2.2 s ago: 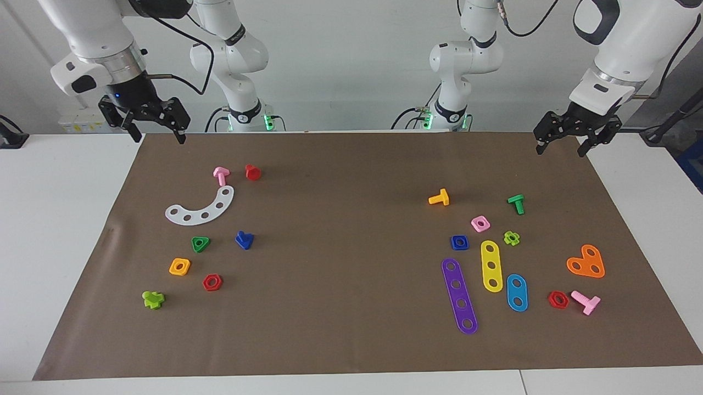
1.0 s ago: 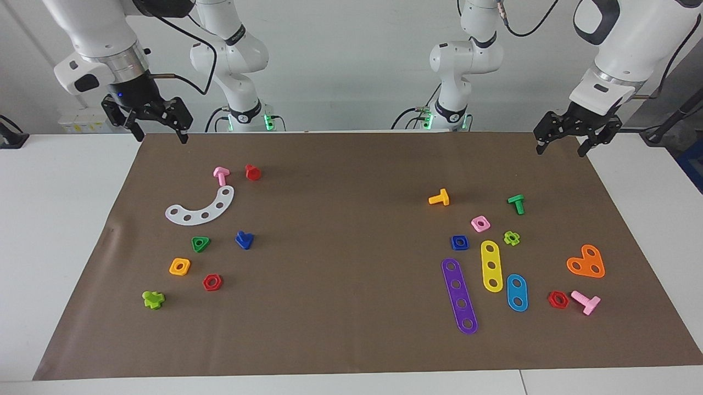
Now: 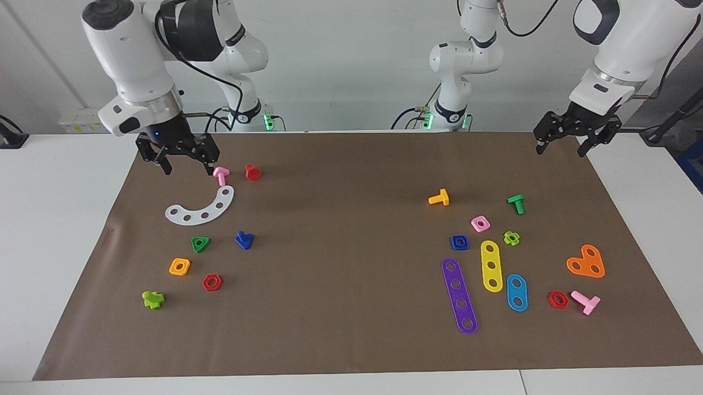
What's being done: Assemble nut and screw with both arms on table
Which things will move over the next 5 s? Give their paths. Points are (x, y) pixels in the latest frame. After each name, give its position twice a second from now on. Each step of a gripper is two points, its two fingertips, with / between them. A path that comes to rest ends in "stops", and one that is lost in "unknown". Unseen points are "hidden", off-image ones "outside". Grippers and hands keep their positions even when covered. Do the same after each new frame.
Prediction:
blue screw with triangular head: (244, 240) (244, 240) (244, 240) (244, 240) (244, 240) (244, 240) (242, 240) (245, 241) (276, 235) (324, 228) (345, 231)
robot's right gripper: (170, 171)/(209, 172) (189, 193)/(225, 193) (213, 227)/(247, 225) (222, 235)/(253, 233) (225, 238)/(254, 236) (232, 239)/(249, 238) (238, 239)/(244, 239) (238, 241)/(244, 240) (271, 232)/(278, 232) (326, 224)/(333, 224) (342, 230)/(348, 231)

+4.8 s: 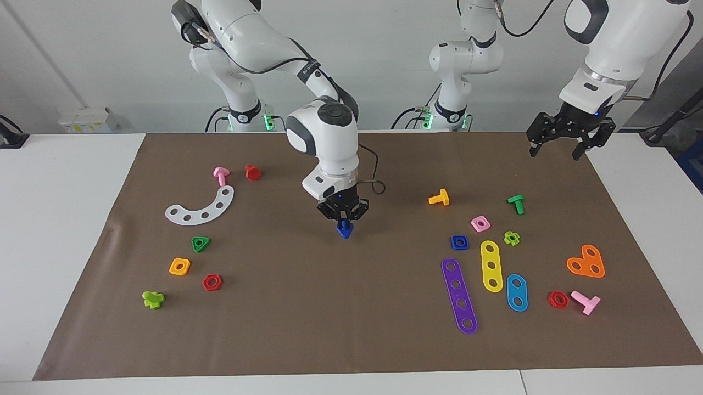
robot's left gripper: (536, 153)/(576, 156) (537, 153)/(577, 156) (537, 153)/(577, 156) (537, 154)/(577, 156) (533, 164)/(572, 167) (503, 197)/(539, 198) (480, 223)/(512, 222) (460, 240)/(490, 238) (450, 248)/(478, 246) (449, 246)/(475, 244) (454, 245)/(468, 243)
robot's right gripper: (341, 227)/(347, 228) (345, 228)/(351, 229) (351, 225)/(356, 225) (345, 225)/(362, 225) (334, 223)/(365, 224) (288, 223)/(322, 230) (203, 202)/(241, 208) (141, 166)/(180, 171) (122, 131)/(162, 136) (125, 134)/(165, 139) (142, 142)/(182, 146)

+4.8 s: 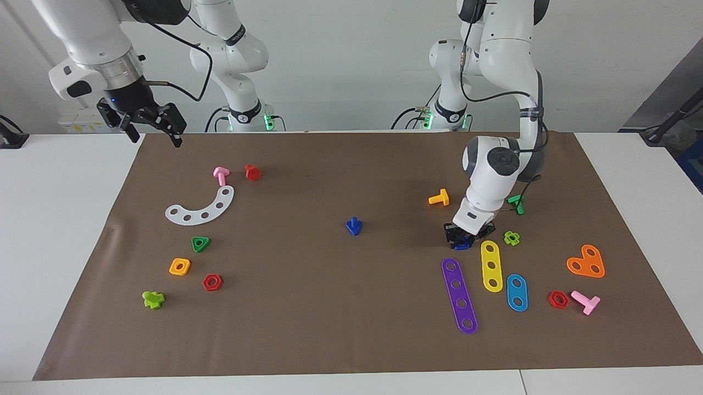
blue square nut: (461, 242) (462, 240) (443, 237) (393, 223) (363, 224) (358, 223) stops
robot's left gripper: (453, 246)/(470, 245) (457, 243)/(472, 242) (437, 240)/(452, 238) (384, 226)/(399, 225) (354, 228)/(369, 227) (350, 227)/(365, 226) stops

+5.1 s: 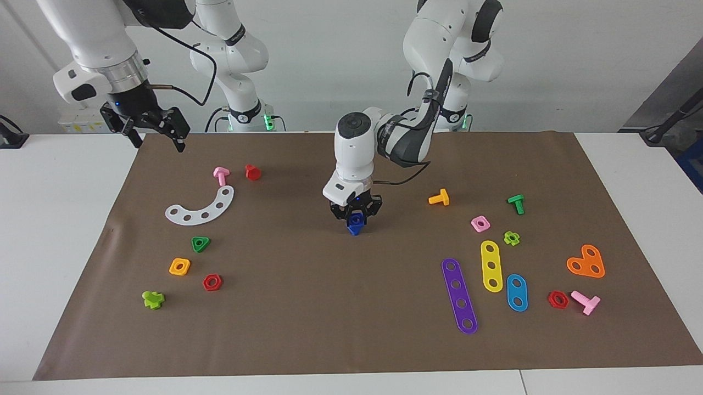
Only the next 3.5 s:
blue square nut: (356, 219) (357, 218) (357, 218) (355, 219) (356, 219) (356, 218) (358, 235) (365, 248)

